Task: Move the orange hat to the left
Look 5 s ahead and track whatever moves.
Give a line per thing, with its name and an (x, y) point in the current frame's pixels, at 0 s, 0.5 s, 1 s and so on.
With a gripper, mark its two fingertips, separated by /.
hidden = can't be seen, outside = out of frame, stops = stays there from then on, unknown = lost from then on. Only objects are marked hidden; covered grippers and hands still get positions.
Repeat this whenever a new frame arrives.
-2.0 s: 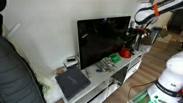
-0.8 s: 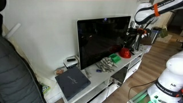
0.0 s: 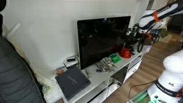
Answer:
gripper: (138, 47)/(132, 48) (145, 50)/(138, 50) (145, 50)/(138, 51) (143, 51)/(137, 52) (137, 51)/(132, 54) (135, 51)/(130, 52) (133, 50)/(128, 52) (133, 50)/(128, 52) (130, 50)/(125, 51) (129, 50)/(124, 51) (128, 50)/(123, 51)

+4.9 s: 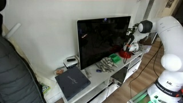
orange hat: (125, 53) (125, 53) (125, 53) (125, 53) (125, 52) (124, 51) (120, 52) (116, 53) (113, 54) (112, 54) (109, 54)
gripper: (128, 50)/(123, 51) (126, 50)/(123, 51) (125, 51)/(125, 51) (125, 51)/(125, 51) (126, 50)/(125, 50) (127, 48)/(127, 48) (127, 45)/(127, 46) (120, 48)/(119, 49) (116, 51)/(116, 51) (116, 51)/(116, 51) (112, 51)/(112, 51)

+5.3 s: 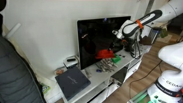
orange hat: (105, 54) (99, 55) (95, 54) (91, 58) (87, 63) (86, 68) (84, 69) (82, 70) (79, 71) (74, 70) (71, 72)
gripper: (108, 50)/(109, 51) (102, 49)/(102, 49) (97, 48)/(97, 48) (96, 49)/(96, 49) (88, 54)/(89, 54) (86, 61)/(86, 62) (82, 63)/(82, 63) (82, 62)/(82, 63) (79, 65)/(79, 65) (73, 64)/(73, 64) (68, 64)/(68, 65)

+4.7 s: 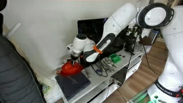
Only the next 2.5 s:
orange hat: (71, 69) (70, 74) (69, 77) stops
gripper: (71, 64)/(71, 64) (68, 64)/(67, 66) (69, 60)/(68, 66) (70, 54)/(69, 60) (82, 55)/(82, 60) (100, 52)/(100, 58)

